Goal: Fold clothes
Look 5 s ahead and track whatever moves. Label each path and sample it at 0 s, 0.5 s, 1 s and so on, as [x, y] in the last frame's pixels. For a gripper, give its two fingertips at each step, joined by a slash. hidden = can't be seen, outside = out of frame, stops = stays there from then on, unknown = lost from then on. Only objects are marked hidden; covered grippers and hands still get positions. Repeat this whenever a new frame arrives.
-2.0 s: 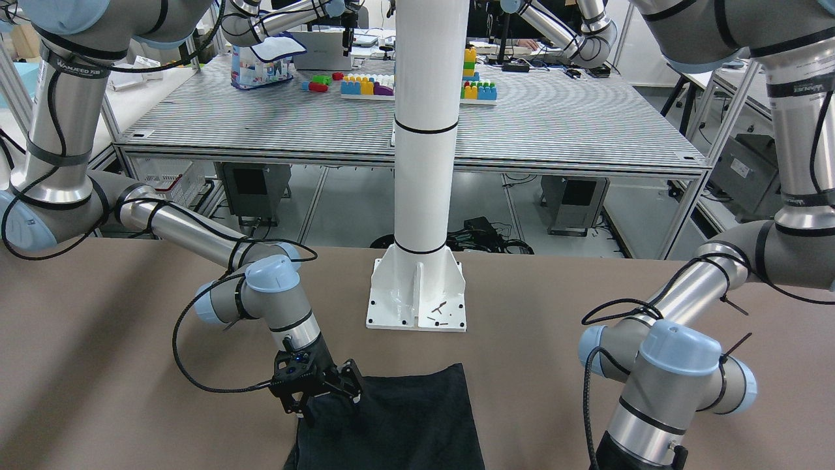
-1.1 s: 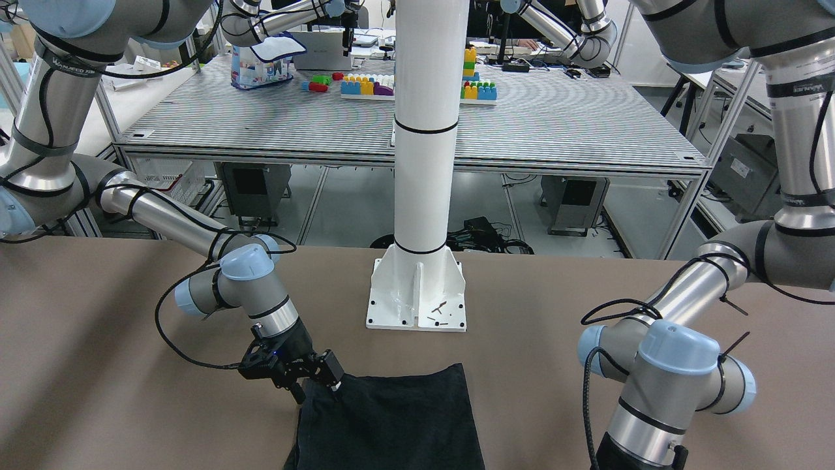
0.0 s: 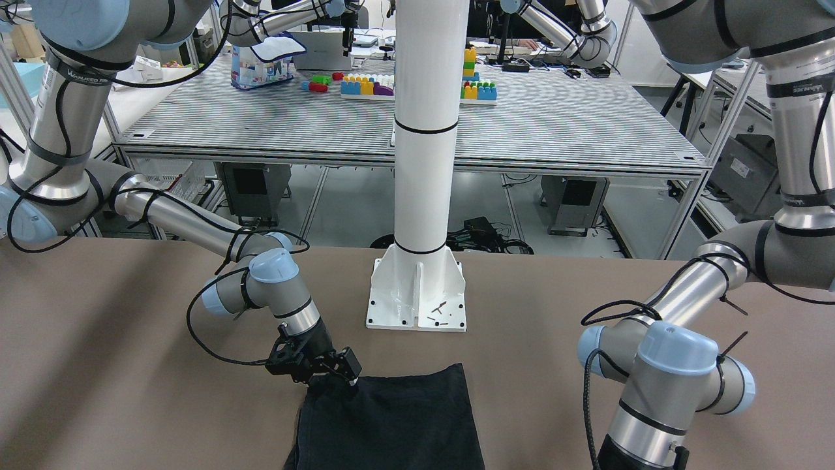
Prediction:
left gripper: [321, 389]/[354, 385] [331, 392]/[354, 389] [340, 395]/[354, 393] [349, 396]/[354, 395] [355, 390]/[360, 388] [360, 384]/[366, 381] [363, 381]/[368, 378] [364, 380]/[369, 377] stops
right gripper: outside outside outside outside outside [463, 377]/[491, 388] [463, 375]/[491, 385] [462, 372]/[491, 381] [462, 369]/[491, 377] [465, 366]/[486, 372] [471, 363]/[477, 365]

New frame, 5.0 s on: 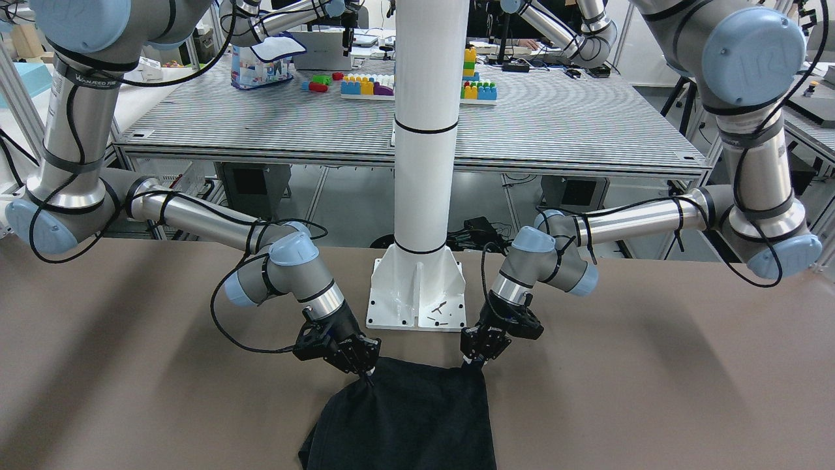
black garment: [404, 426] [407, 406] [406, 400] [406, 398] [401, 415] [396, 434] [391, 450] stops
left gripper: [367, 379]/[372, 376] [379, 340]/[384, 337] [378, 332]/[383, 329] [375, 330]/[380, 328] [368, 371]/[373, 368] [360, 415]/[366, 412] [353, 455]/[361, 452] [346, 460]/[368, 458] [339, 466]/[375, 463] [310, 469]/[358, 467] [216, 468]/[274, 464]
right gripper: [471, 366]/[476, 367] [477, 339]/[482, 340] [476, 330]/[482, 332] [475, 325]/[480, 327] [474, 368]/[479, 370] [472, 415]/[478, 416] [471, 457]/[479, 459] [475, 462]/[495, 463] [479, 467]/[511, 467] [481, 469]/[523, 469] outside

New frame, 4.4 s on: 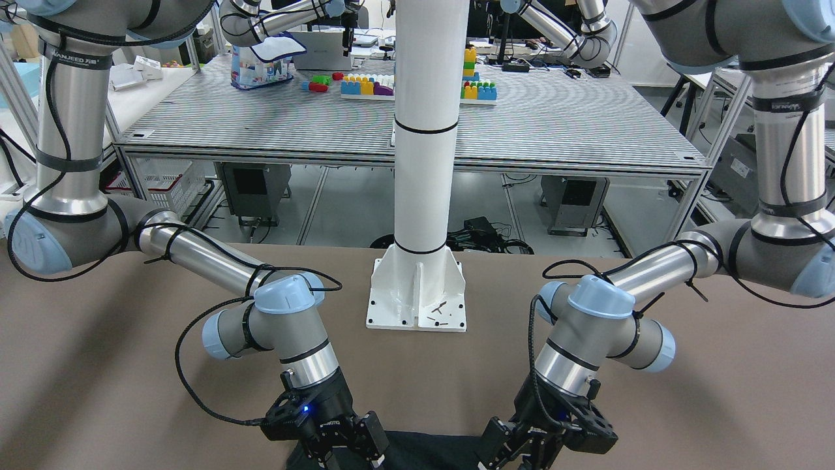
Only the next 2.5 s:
left gripper: [334, 469]/[380, 467] [240, 469]/[296, 464] [146, 467]/[212, 461] [52, 466]/[129, 458] outside outside

